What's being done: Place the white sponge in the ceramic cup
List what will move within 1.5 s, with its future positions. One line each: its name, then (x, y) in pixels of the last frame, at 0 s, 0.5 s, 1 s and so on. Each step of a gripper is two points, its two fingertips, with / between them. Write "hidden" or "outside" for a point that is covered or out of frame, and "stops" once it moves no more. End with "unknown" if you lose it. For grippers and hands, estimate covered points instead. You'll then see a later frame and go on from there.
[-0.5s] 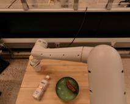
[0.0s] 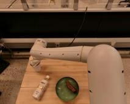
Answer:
robot's right gripper: (45, 61)/(31, 63) (46, 62)/(32, 64) (48, 62)/(34, 63) (49, 60)/(35, 61)

